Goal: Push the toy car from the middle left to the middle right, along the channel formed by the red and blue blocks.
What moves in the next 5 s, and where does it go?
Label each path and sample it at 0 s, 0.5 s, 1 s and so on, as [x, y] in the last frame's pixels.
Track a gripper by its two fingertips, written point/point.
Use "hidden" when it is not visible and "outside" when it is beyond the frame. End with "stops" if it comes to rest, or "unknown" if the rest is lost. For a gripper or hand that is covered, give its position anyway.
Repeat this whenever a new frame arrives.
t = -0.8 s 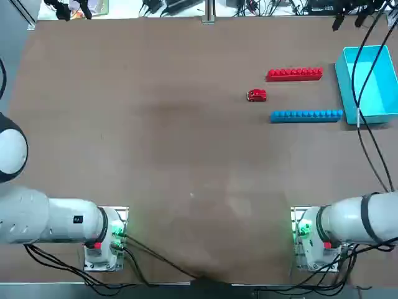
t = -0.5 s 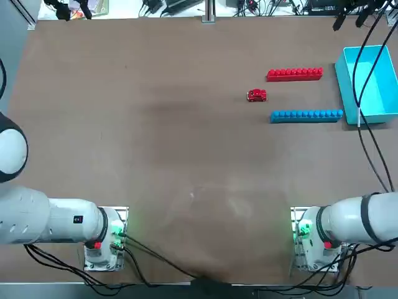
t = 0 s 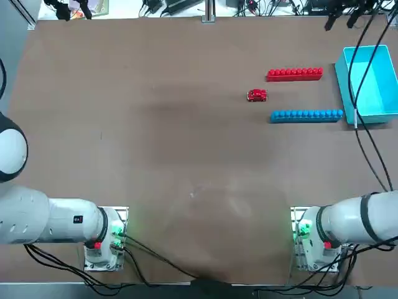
red toy car: [257, 95] [257, 95] [257, 95] [257, 95] [257, 95] [257, 95] [256, 96] [255, 96] [253, 96] [249, 97] [245, 96]
right gripper: [327, 30]/[349, 27] [298, 41]/[317, 45] [280, 52]/[293, 62] [266, 65]/[274, 78] [262, 75]/[266, 90] [262, 85]/[266, 98] [260, 88]/[262, 100] [258, 90]/[260, 101] [256, 90]/[258, 101] [252, 90]/[254, 101] [248, 90]/[250, 101]

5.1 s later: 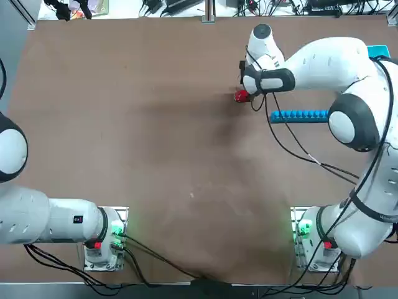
red toy car: [244, 96] [239, 96] [236, 96] [237, 96] [251, 94] [288, 91] [328, 87] stops
right gripper: [247, 90]/[249, 101] [242, 90]/[244, 101] [239, 90]/[241, 101] [238, 85]/[240, 99] [240, 71]/[243, 85] [251, 55]/[256, 69] [268, 40]/[280, 54] [292, 27]/[311, 36] [313, 20]/[334, 23] [323, 15]/[345, 16] [332, 13]/[355, 13]

